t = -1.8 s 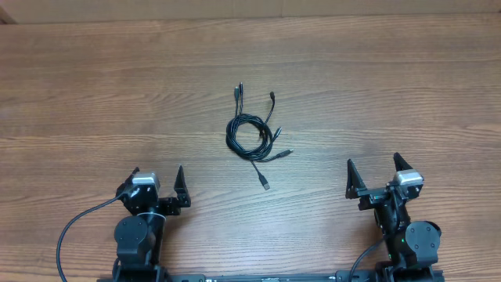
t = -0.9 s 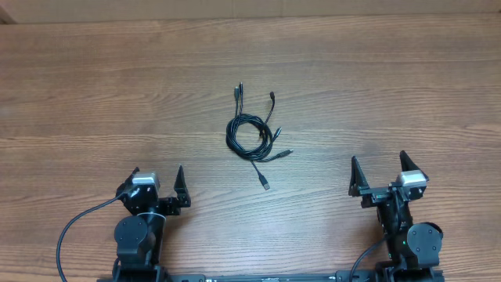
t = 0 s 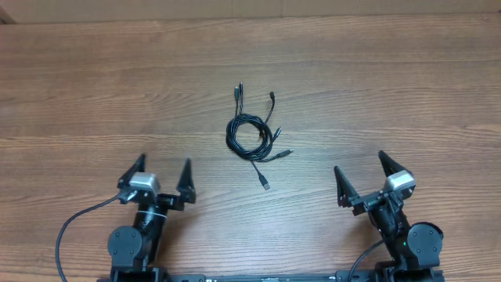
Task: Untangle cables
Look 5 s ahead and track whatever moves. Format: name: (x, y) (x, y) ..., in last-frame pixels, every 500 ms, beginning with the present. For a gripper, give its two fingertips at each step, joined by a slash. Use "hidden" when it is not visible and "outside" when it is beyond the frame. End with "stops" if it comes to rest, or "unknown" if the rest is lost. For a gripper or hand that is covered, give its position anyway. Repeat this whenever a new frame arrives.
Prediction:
robot's left gripper: (145, 155)/(185, 159) (152, 154)/(198, 174) (165, 141)/(204, 143) (181, 158)/(213, 142) (188, 165)/(218, 148) (191, 166)/(216, 151) (211, 153)/(211, 153) (211, 155)/(233, 149) (201, 146)/(227, 140) (197, 143)/(218, 139) (195, 142)/(213, 139)
robot's right gripper: (338, 168)/(377, 153) (345, 171)/(386, 152) (353, 132)/(396, 122) (312, 121)/(341, 126) (320, 118)/(321, 118) (297, 112)/(323, 122) (276, 126)/(300, 139) (261, 143)/(282, 153) (262, 139)/(285, 150) (261, 145)/(272, 151) (264, 138)/(272, 142)

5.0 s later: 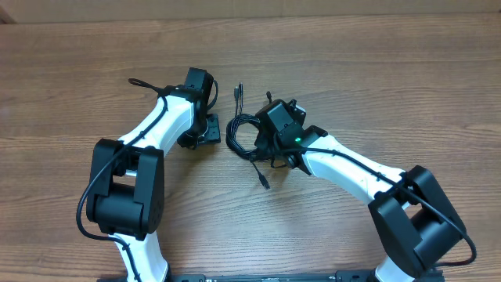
black cable bundle: (252, 137) (248, 137) (244, 138) (235, 141) (235, 142) (235, 143) (235, 143) (234, 144) (233, 144) stops
robot's left gripper: (195, 142)/(213, 139) (188, 142)/(215, 138) (166, 146)/(200, 140) (150, 152)/(183, 140) (151, 151)/(184, 138) (178, 144)/(178, 144) (182, 143)/(191, 140) (192, 142)/(209, 137) (191, 142)/(206, 137) (196, 140)/(199, 139) (170, 144)/(176, 143)
robot's right gripper: (265, 138)/(272, 142) (267, 144)/(267, 144) (262, 145)/(262, 145) (243, 149)/(243, 149) (235, 145)/(255, 149) (239, 142)/(261, 146) (239, 142)/(261, 146) (249, 144)/(252, 145) (248, 146)/(248, 146) stops

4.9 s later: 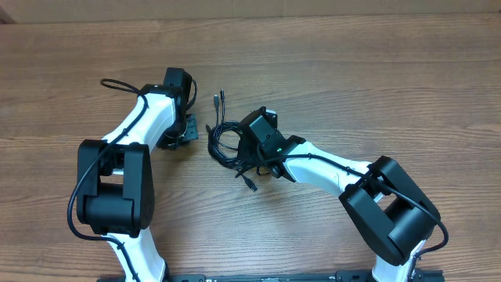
black cable bundle: (232, 144) (226, 147) (220, 149) stops
robot's left gripper: (176, 144)/(179, 143) (150, 150)/(160, 147) (158, 149)/(169, 144) (180, 142)/(185, 140) (181, 141)/(186, 140) (191, 140)/(192, 139) (192, 147)/(204, 144) (199, 145)/(200, 145) (186, 147)/(204, 141) (187, 147)/(214, 138) (212, 146)/(216, 145)
robot's right gripper: (248, 147)/(248, 147) (233, 150)/(233, 150) (224, 154)/(230, 153) (228, 149)/(241, 148) (231, 147)/(245, 145) (230, 144)/(245, 143) (233, 149)/(248, 149) (237, 152)/(240, 152) (235, 150)/(244, 150) stops

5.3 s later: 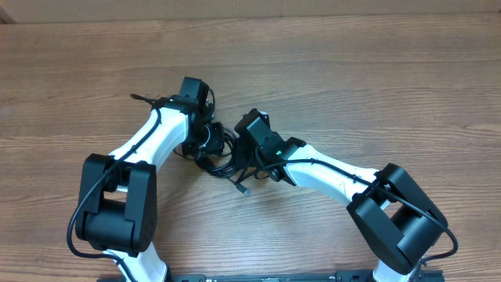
black cable bundle: (218, 151) (220, 153) (221, 155) (223, 155) (225, 158) (230, 154) (236, 148) (241, 147) stops
robot's left gripper: (212, 151)/(221, 149) (201, 168)/(215, 164) (205, 170)/(210, 169) (205, 165)/(213, 163) (211, 165)/(212, 164) (213, 145)/(213, 145) (227, 134)/(227, 134) (233, 134)/(233, 134) (238, 121)/(239, 120) (222, 138)/(227, 135) (225, 141)/(232, 140)
robot's right gripper: (237, 151)/(245, 151) (238, 153)/(246, 153) (248, 163)/(252, 163) (237, 155)/(252, 155) (245, 157)/(248, 158) (245, 156)/(248, 156) (246, 162)/(248, 162) (256, 158)/(264, 159) stops

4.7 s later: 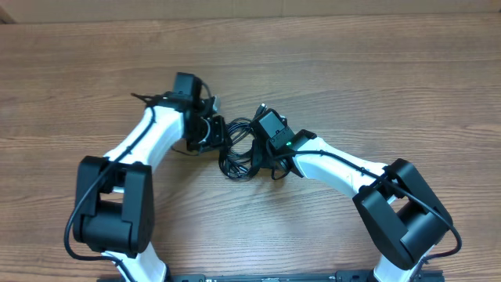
black cable bundle: (240, 147) (240, 148) (240, 148) (240, 148) (240, 147) (240, 147) (236, 145) (231, 142) (213, 136) stops
robot's left gripper: (221, 145)/(230, 142) (224, 142)/(229, 141) (224, 143)/(229, 142) (223, 147)/(227, 146) (223, 151)/(223, 151) (234, 139)/(234, 139) (236, 135)/(236, 135) (224, 120)/(224, 120) (196, 128)/(197, 127) (190, 142)/(191, 141) (170, 156)/(181, 149)
robot's right gripper: (258, 156)/(266, 157) (258, 156)/(266, 157) (258, 156)/(266, 157) (258, 157)/(267, 157) (258, 157)/(267, 157) (245, 152)/(266, 155) (242, 146)/(265, 151) (239, 155)/(261, 160) (237, 154)/(259, 158) (230, 148)/(251, 150) (236, 147)/(243, 147)

